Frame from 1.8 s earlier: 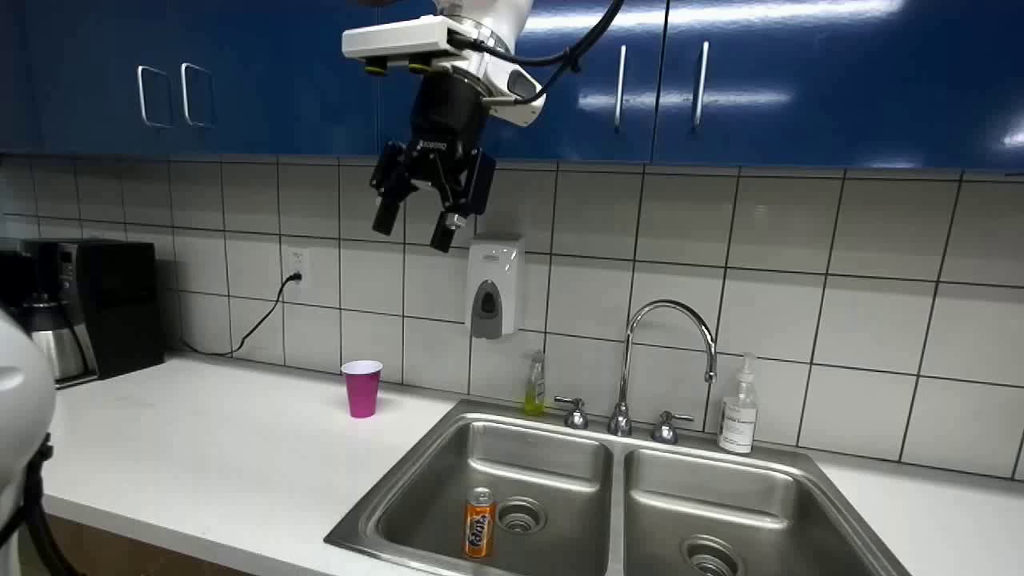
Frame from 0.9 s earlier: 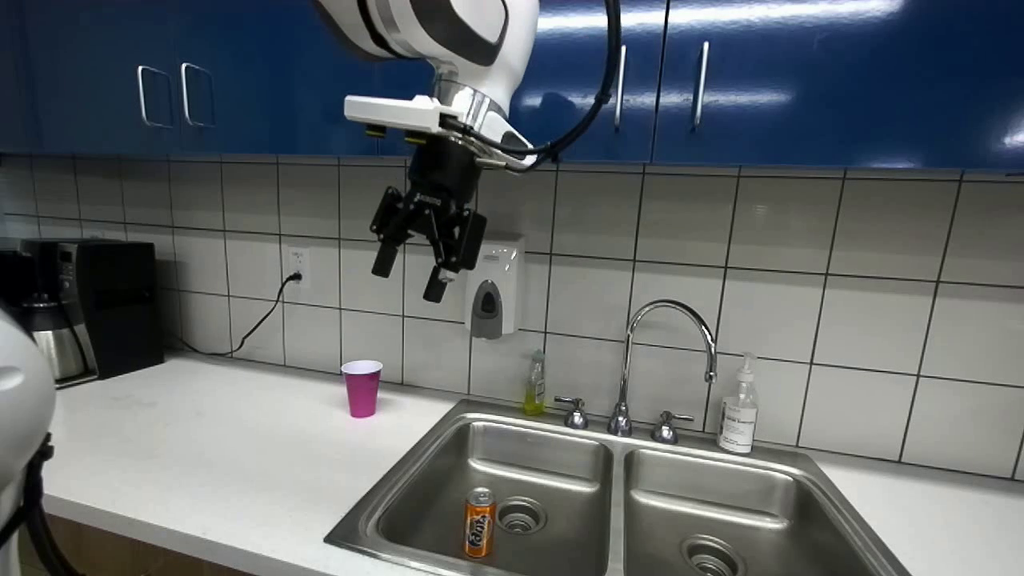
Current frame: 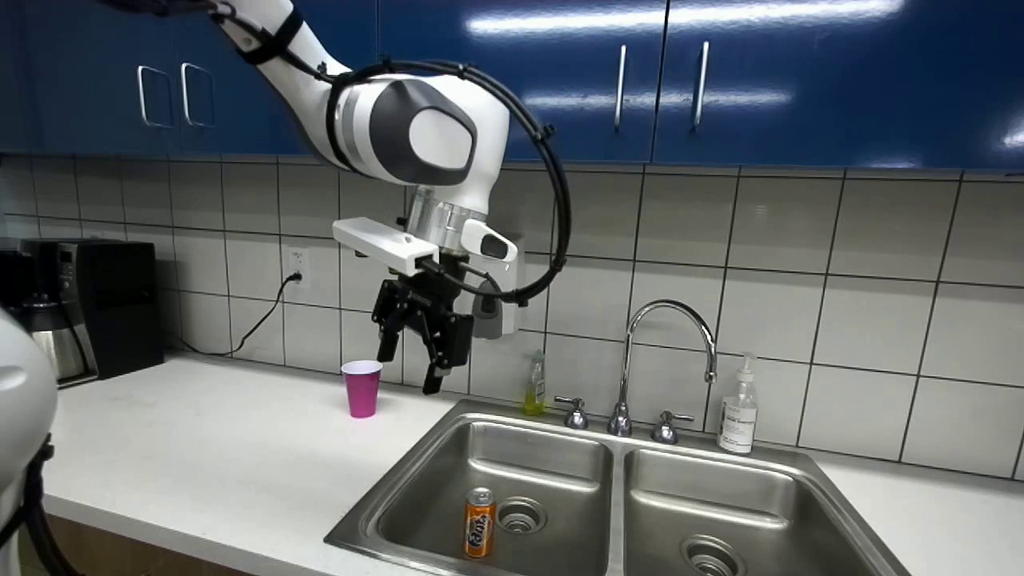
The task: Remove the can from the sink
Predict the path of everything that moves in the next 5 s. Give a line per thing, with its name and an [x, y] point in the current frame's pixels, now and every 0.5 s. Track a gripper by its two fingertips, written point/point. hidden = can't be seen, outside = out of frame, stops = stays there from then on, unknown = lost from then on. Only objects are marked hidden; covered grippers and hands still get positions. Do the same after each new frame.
gripper: [432, 391]/[386, 362] [436, 432]/[393, 405] [453, 452]/[412, 430] [471, 465]/[433, 444] [488, 486]/[452, 466] [492, 507]/[456, 486] [491, 514]/[455, 493] [489, 516]/[453, 495] [490, 518]/[455, 499] [495, 519]/[460, 500] [502, 521]/[467, 502]

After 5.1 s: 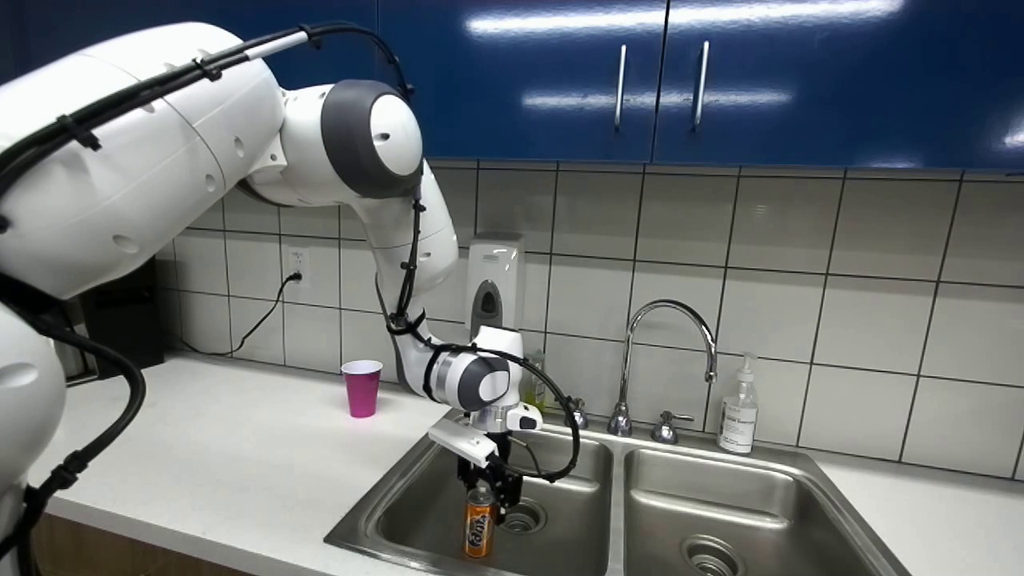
orange Fanta can: [478, 523] [483, 525] [486, 506] [462, 479] [437, 453] [410, 429] [348, 431] [310, 434] [298, 439] [286, 443] [291, 450]
gripper: [500, 523]/[470, 506] [501, 525]/[478, 512] [504, 505]/[482, 493] [503, 466]/[480, 455] [482, 438]/[456, 428] [433, 426]/[404, 417] [371, 430]/[340, 420] [316, 425]/[285, 414] [296, 423]/[264, 412] [301, 436]/[270, 426] [313, 444]/[282, 437]

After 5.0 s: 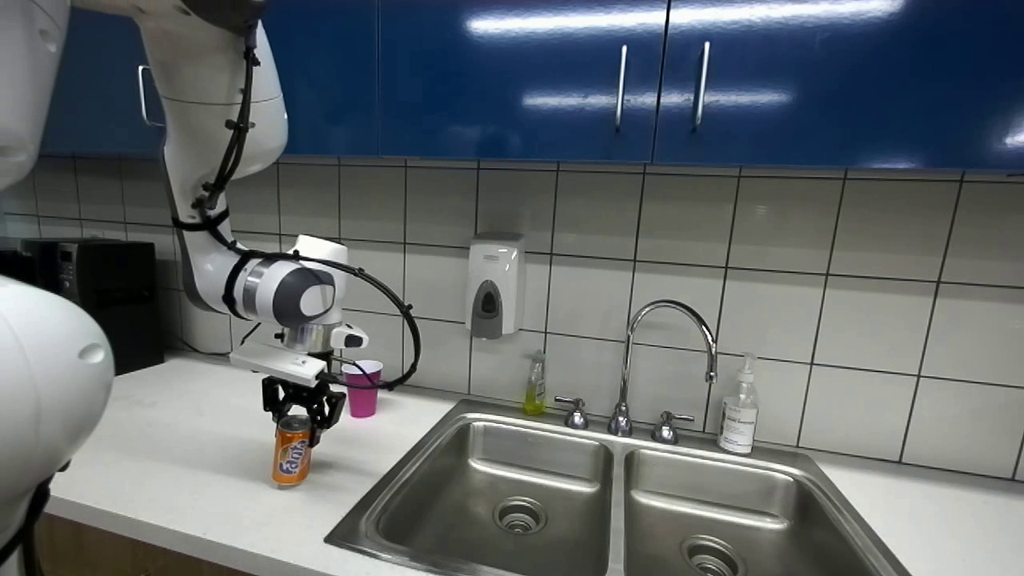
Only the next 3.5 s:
gripper: [313, 444]/[282, 437] [326, 447]/[294, 442] [327, 448]/[293, 445] [333, 442]/[288, 436] [340, 421]/[296, 415] [350, 399]/[306, 391] [354, 390]/[310, 377] [352, 389]/[305, 372]

